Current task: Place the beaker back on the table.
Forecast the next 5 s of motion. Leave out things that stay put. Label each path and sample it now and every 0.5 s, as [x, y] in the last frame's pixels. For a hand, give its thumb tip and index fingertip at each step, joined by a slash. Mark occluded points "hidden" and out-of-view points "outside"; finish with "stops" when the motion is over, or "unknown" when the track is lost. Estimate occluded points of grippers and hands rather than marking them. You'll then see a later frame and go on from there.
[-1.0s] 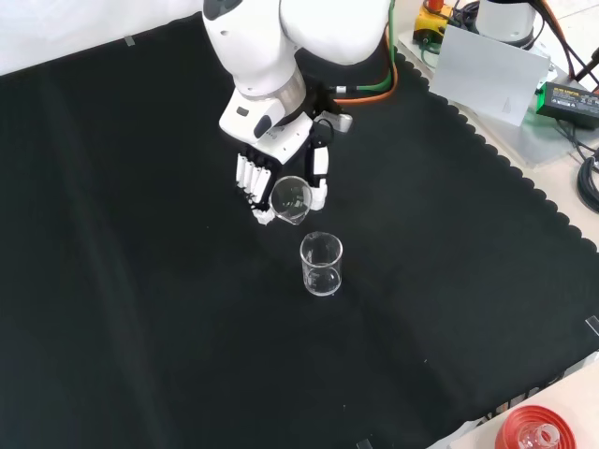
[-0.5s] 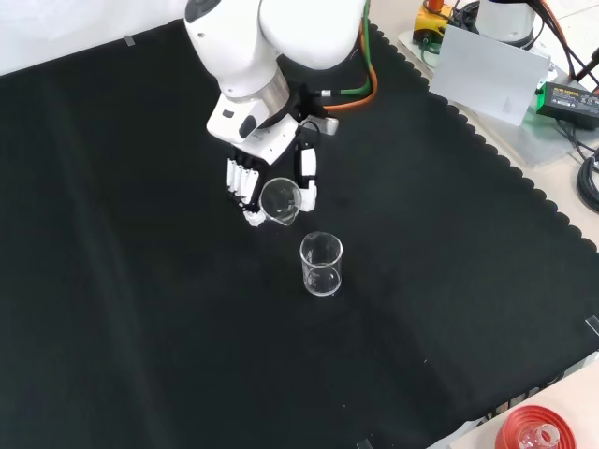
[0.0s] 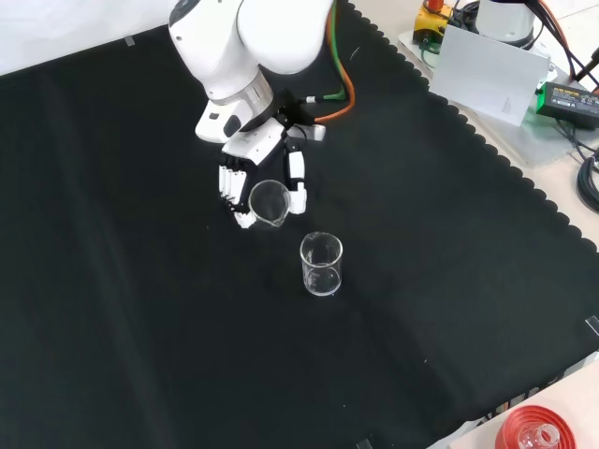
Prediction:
clear glass beaker with spout: [270, 206] [258, 212] [255, 219] [256, 224] [254, 227] [252, 229] [251, 231] [253, 231] [247, 236] [254, 237] [258, 234]
white five-fingered robot hand: [297, 210]/[247, 224] [286, 217]/[237, 228] [283, 223]/[234, 233] [284, 228]/[234, 237] [281, 231]/[232, 239] [279, 234]/[230, 241] [277, 237]/[228, 242] [279, 234]/[229, 242] [275, 236]/[218, 245] [285, 229]/[225, 238] [292, 212]/[231, 217]

